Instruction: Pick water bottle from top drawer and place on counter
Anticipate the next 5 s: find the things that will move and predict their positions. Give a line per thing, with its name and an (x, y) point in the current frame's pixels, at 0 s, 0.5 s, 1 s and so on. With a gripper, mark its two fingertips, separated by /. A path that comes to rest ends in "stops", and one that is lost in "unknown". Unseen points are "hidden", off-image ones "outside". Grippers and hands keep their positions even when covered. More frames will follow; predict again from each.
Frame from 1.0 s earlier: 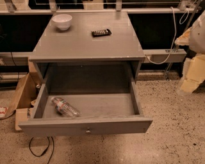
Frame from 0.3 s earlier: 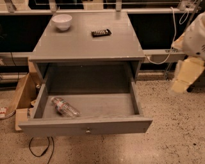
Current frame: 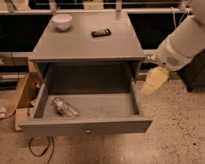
clear plastic water bottle: (66, 108) (66, 108) (66, 108) (66, 108) (66, 108) (66, 108) (66, 108) (66, 108) (66, 108) (63, 107) (60, 102)
robot gripper with yellow fingers: (143, 96)/(143, 88) (118, 94)/(119, 88) (105, 92)/(107, 87) (84, 103)/(87, 97) (67, 111)/(71, 104) (60, 113)/(64, 104) (56, 113)/(62, 102) (55, 115)/(63, 102) (53, 116)/(63, 103) (58, 113)/(64, 104) (56, 108)/(61, 100)

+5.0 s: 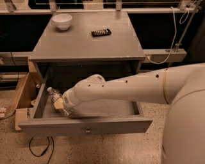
clear plastic water bottle: (60, 102) (56, 93) (57, 88) (61, 79) (71, 55) (77, 39) (79, 40) (84, 38) (88, 33) stops
robot gripper with yellow fingers: (56, 108)/(61, 100) (49, 97)/(55, 90) (50, 92)/(55, 86) (55, 83)/(60, 76) (64, 59)/(70, 51) (71, 43)/(77, 35) (72, 44)/(78, 36) (78, 42)/(84, 34) (83, 37)/(88, 30) stops

